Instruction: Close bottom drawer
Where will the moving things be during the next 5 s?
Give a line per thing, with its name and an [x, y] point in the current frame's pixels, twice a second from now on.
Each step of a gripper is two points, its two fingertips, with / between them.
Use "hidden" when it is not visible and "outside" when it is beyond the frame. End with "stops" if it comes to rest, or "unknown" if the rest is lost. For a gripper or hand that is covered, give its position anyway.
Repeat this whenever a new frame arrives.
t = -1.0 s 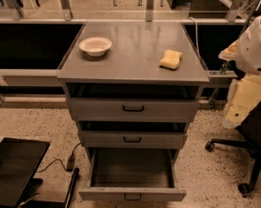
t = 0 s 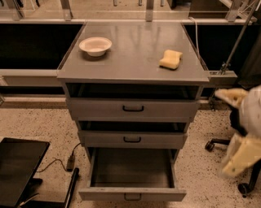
white gripper with yellow fingers: [216, 93]/[222, 174] [211, 137]/[209, 201] [206, 181]/[200, 206] outside outside outside outside outside [146, 203]/[135, 206] [152, 203]/[139, 206] [165, 200]/[152, 206]

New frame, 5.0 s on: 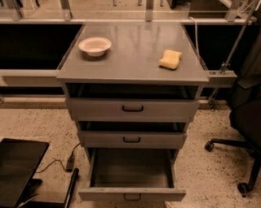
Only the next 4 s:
grey drawer with black handle: [133, 175] [133, 170] [133, 166] [133, 162] [133, 159] [133, 155] [133, 150] stops
white gripper with yellow fingers: [165, 200]/[152, 206] [164, 195]/[150, 206] [162, 190]/[149, 206] [161, 185]/[147, 206] [158, 178]/[144, 201] [155, 171]/[141, 197] [153, 167]/[138, 193] [153, 167]/[139, 191] [155, 165]/[140, 187]

